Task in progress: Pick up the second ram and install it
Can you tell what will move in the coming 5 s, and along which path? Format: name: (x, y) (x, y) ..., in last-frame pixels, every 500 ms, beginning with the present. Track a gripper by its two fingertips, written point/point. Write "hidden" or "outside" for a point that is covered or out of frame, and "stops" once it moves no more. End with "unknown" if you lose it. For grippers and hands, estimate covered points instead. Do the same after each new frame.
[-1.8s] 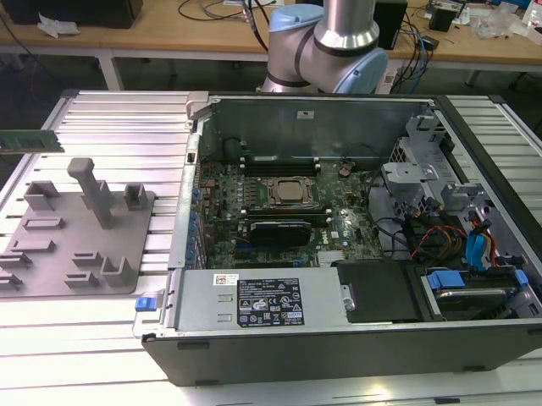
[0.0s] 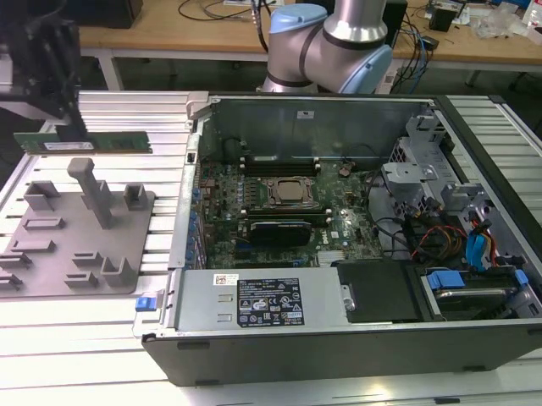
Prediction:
green RAM stick: (83, 143) (118, 143) (152, 144) (186, 144) (219, 143) (252, 143) (270, 150) (278, 153) (281, 154) stops
gripper: (73, 152)/(73, 152) (114, 151)/(114, 151) (144, 151)/(144, 151) (174, 151)/(174, 151) (208, 149)/(208, 149) (238, 147)/(238, 147) (265, 153)/(265, 153) (273, 160)/(273, 160) (275, 159)/(275, 159) stops

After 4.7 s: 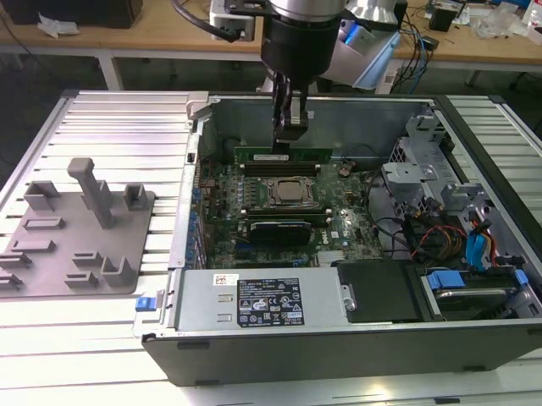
green RAM stick: (283, 156) (283, 158) (284, 161) (285, 163) (285, 165) (286, 167) (287, 170) (287, 172) (287, 175) (286, 178) (287, 181)
gripper: (277, 160)/(277, 160) (278, 162)/(278, 162) (278, 165)/(278, 165) (282, 169)/(282, 169) (282, 173)/(282, 173) (282, 174)/(282, 174) (281, 174)/(281, 174) (281, 174)/(281, 174) (281, 174)/(281, 174) (281, 179)/(281, 179) (280, 186)/(280, 186)

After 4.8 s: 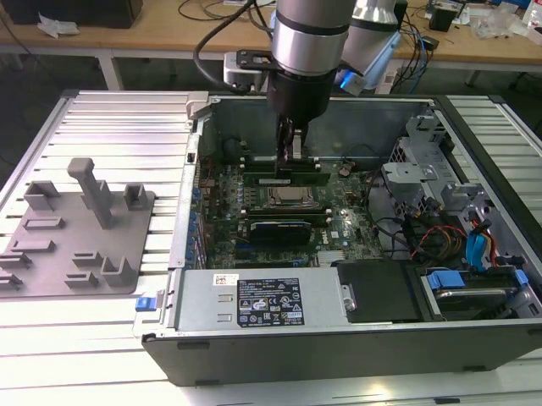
green RAM stick: (286, 179) (287, 184) (288, 189) (289, 195) (290, 200) (290, 201) (290, 203) stops
gripper: (281, 183)/(281, 183) (280, 191)/(280, 191) (279, 196)/(279, 196) (279, 200)/(279, 200) (282, 202)/(282, 202) (284, 205)/(284, 205) (285, 208)/(285, 208) (283, 209)/(283, 209) stops

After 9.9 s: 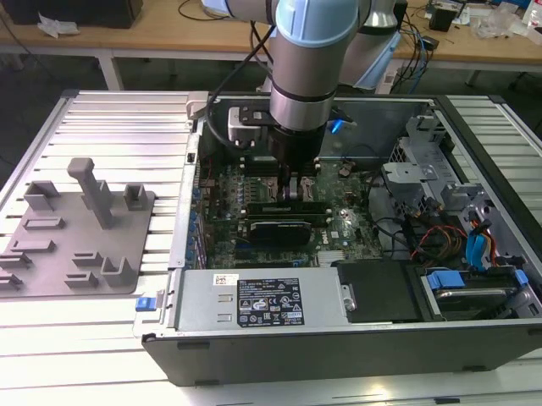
gripper: (281, 212)/(281, 212) (280, 214)/(280, 214) (280, 215)/(280, 215) (280, 215)/(280, 215) (280, 216)/(280, 216) (280, 213)/(280, 216) (282, 200)/(282, 203) (282, 200)/(282, 202) (287, 201)/(287, 201) (296, 201)/(296, 201) (296, 201)/(296, 201)

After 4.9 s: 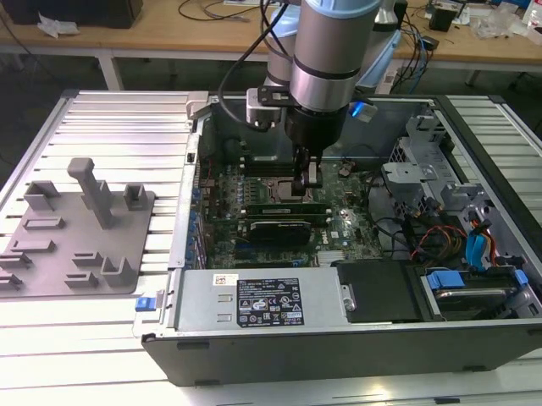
gripper: (296, 201)/(296, 201) (296, 201)/(296, 201) (298, 201)/(298, 201) (315, 201)/(315, 201) (319, 202)/(319, 202) (319, 206)/(319, 206) (319, 208)/(319, 208) (319, 210)/(319, 210) (319, 211)/(319, 211) (319, 212)/(319, 212) (320, 207)/(320, 207)

